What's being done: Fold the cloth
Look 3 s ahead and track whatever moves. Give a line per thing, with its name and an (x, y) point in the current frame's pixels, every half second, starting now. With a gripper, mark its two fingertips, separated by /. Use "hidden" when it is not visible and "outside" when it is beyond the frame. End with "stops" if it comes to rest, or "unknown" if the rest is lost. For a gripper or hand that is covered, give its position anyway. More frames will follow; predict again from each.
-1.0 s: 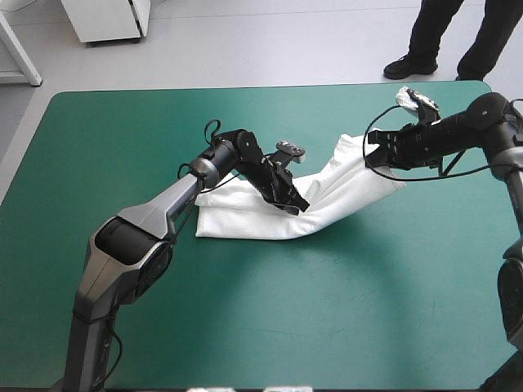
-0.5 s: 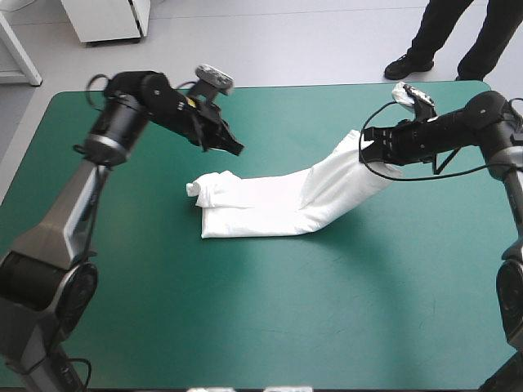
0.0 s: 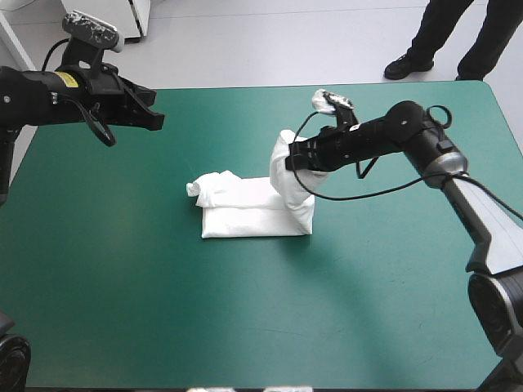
white cloth: (261, 197) (253, 202) (245, 206) (243, 207) (250, 205) (284, 198) (319, 191)
left gripper: (155, 96)/(163, 122) (151, 97)/(159, 124) (145, 98)/(155, 125) (139, 98)/(148, 130) (141, 109)/(150, 139) stops
right gripper: (286, 160)/(288, 167) (248, 171)/(250, 178) (228, 174)/(230, 183) (282, 151)/(284, 171) (306, 159)/(310, 181) (331, 171)/(335, 185) (356, 183)/(360, 189)

